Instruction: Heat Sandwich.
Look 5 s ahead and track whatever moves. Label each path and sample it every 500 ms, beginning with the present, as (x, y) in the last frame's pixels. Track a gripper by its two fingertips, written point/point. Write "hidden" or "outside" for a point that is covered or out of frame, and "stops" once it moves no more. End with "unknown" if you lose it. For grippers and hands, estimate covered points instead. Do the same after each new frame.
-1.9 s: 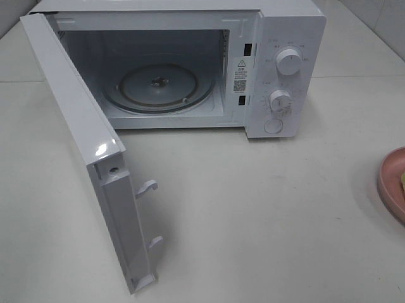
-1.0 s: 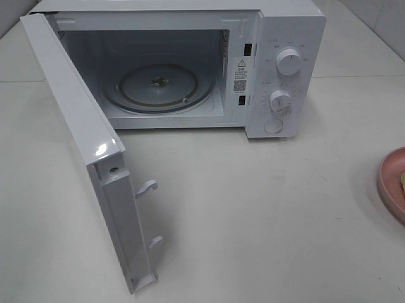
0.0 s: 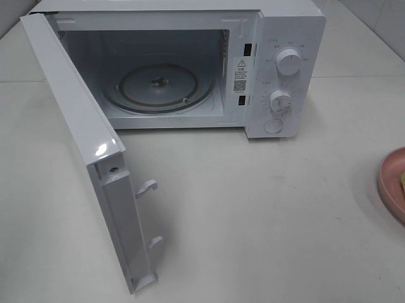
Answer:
white microwave door: (85, 148) (85, 148) (85, 148) (85, 148) (85, 148) (109, 133) (133, 114) (142, 99) (149, 88) (150, 83) (151, 81)
black robot gripper: outside outside outside (18, 116)/(22, 162) (58, 127)/(59, 169) (101, 128)/(116, 168) (147, 110)/(171, 146) (185, 94)/(212, 124) (216, 82)/(246, 108) (235, 80)/(265, 105) (239, 80)/(269, 104)

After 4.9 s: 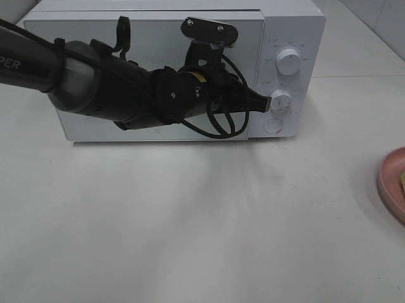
black robot gripper: (239, 80)/(269, 104) (240, 81)/(269, 104) (242, 76)/(271, 98) (243, 71)/(273, 93) (241, 76)/(269, 99) (235, 104)/(256, 130) (240, 150)/(241, 180) outside outside outside outside

